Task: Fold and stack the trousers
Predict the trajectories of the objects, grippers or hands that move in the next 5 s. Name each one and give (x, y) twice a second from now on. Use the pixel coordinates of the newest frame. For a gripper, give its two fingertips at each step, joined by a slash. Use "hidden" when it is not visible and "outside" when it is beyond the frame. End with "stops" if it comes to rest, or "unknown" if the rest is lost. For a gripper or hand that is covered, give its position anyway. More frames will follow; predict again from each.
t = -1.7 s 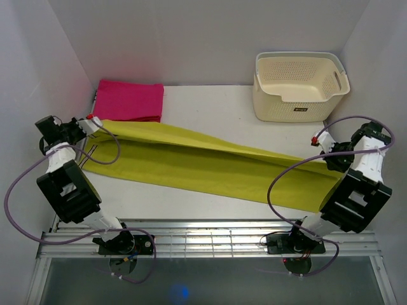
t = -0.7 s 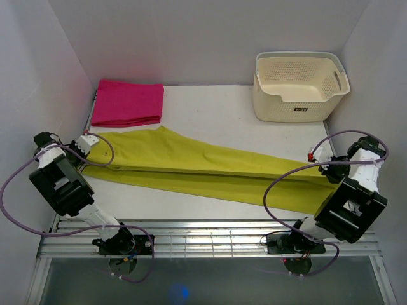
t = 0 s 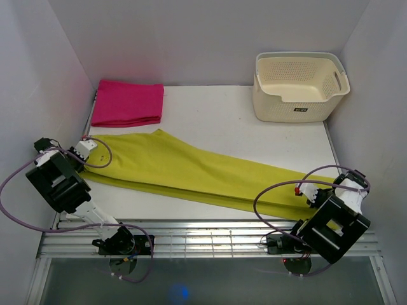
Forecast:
yellow-green trousers: (201, 175) (202, 172) (203, 168) (203, 168) (203, 168) (200, 167) stops
robot's left gripper: (81, 169)/(81, 169) (84, 171)/(84, 171) (67, 154)/(82, 167) (133, 153)/(141, 162) (144, 178)/(149, 186) (130, 179)/(135, 185) (135, 169)/(139, 179) (135, 169)/(140, 182) (134, 169)/(139, 181) (134, 172)/(136, 180) (132, 182)/(133, 192)
robot's right gripper: (321, 213)/(321, 213) (326, 191)/(326, 191) (338, 189)/(345, 172) (336, 180)/(342, 173) (331, 204)/(336, 195) (323, 182)/(326, 176) (331, 182)/(334, 174) (329, 194)/(331, 186) (329, 193)/(331, 187) (331, 187)/(331, 187) (331, 186)/(331, 186)

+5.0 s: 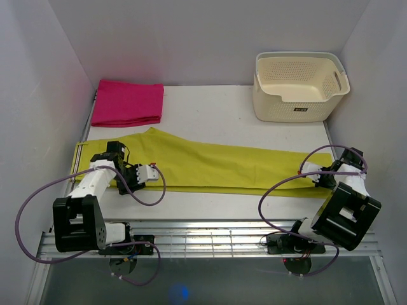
robot's left gripper: (132, 182)/(133, 192) (130, 179)/(131, 186) (131, 181)/(131, 188) (131, 181)/(131, 181) (124, 164)/(124, 164) (125, 180)/(125, 180) (123, 162)/(123, 162) (124, 177)/(124, 177) (122, 166)/(127, 174) (112, 161)/(121, 165) (82, 172)/(94, 165)
robot's right gripper: (331, 186)/(331, 186) (331, 186)/(331, 186) (331, 186)/(331, 186) (333, 183)/(333, 183) (333, 181)/(333, 181) (326, 195)/(326, 195) (329, 187)/(329, 187) (325, 196)/(325, 196) (336, 188)/(336, 188) (321, 168)/(326, 152) (260, 175)/(264, 166)

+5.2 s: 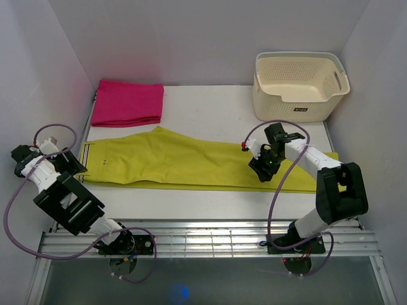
robot's left gripper: (75, 177)/(87, 169) (82, 182)/(90, 175) (83, 176)/(83, 176) (75, 184)/(88, 179) (106, 128)/(121, 135) (151, 123)/(159, 125) (157, 131)/(162, 132) (156, 128)/(156, 128) (154, 124)/(161, 125) (155, 125)/(164, 126) (155, 126)/(164, 128)
robot's right gripper: (261, 181)/(266, 173) (267, 188)/(271, 180) (267, 188)/(272, 180) (269, 188)/(273, 181) (251, 155)/(254, 146) (220, 175)/(221, 172) (221, 178)/(221, 177) (221, 179)/(221, 177) (219, 185)/(220, 180) (215, 191)/(216, 188) (216, 185)/(216, 181)

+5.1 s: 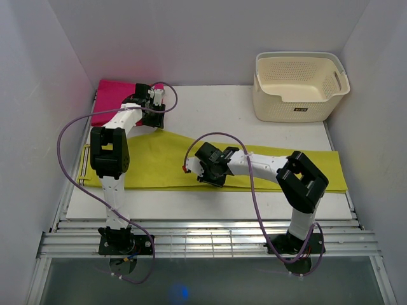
robot's left gripper: (155, 126)/(164, 128) (155, 126)/(164, 128) (155, 127)/(164, 128) (155, 129)/(164, 130) (155, 129)/(164, 131) (155, 130)/(164, 131) (155, 131)/(164, 132) (158, 132)/(165, 133) (157, 134)/(159, 135) (158, 121)/(158, 121) (156, 136)/(165, 138)
robot's right gripper: (216, 185)/(216, 181) (216, 186)/(217, 181) (218, 188)/(218, 185) (217, 189)/(218, 183) (215, 187)/(216, 182) (216, 184)/(216, 184) (215, 189)/(215, 189) stops

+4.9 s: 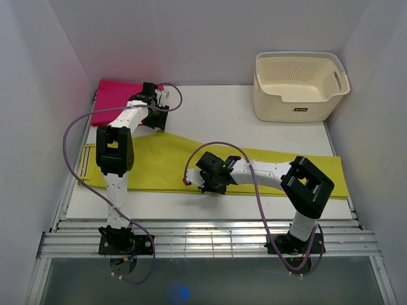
yellow-green trousers: (203, 168) (203, 166) (203, 165) (199, 160) (195, 159) (195, 158) (195, 159) (196, 161) stops
robot's left gripper: (155, 128)/(165, 130) (161, 137)/(161, 137) (161, 126)/(161, 126) (157, 125)/(157, 125) (148, 119)/(162, 122) (136, 118)/(146, 117) (153, 169)/(154, 168) (151, 178)/(156, 175) (132, 111)/(145, 109) (150, 128)/(150, 128) (145, 121)/(154, 120)
robot's right gripper: (216, 192)/(216, 192) (215, 192)/(215, 192) (213, 191)/(213, 191) (215, 202)/(215, 202) (194, 177)/(194, 174) (155, 175)/(156, 171) (170, 185)/(170, 185) (182, 134)/(183, 133) (166, 181)/(167, 180) (171, 183)/(171, 182) (175, 188)/(177, 185)

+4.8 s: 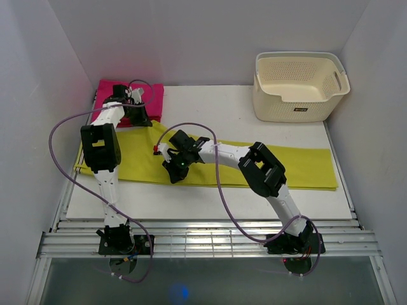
yellow-green trousers: (197, 160) (201, 162) (202, 163) (197, 164) (193, 165) (196, 165) (204, 164) (189, 162) (182, 162) (177, 163) (176, 163)
robot's left gripper: (150, 125)/(152, 125) (132, 125)/(146, 125) (116, 162)/(130, 158) (101, 168)/(115, 161) (102, 167)/(116, 161) (103, 166)/(118, 159) (104, 154)/(122, 151) (113, 171)/(129, 166) stops
robot's right gripper: (172, 184)/(172, 184) (188, 173)/(193, 165) (260, 164)/(268, 160) (324, 177)/(334, 178) (317, 183)/(326, 185) (319, 182)/(319, 183) (331, 153)/(332, 153) (245, 148)/(246, 148) (214, 156)/(215, 156) (201, 161)/(201, 161) (194, 163)/(195, 162)

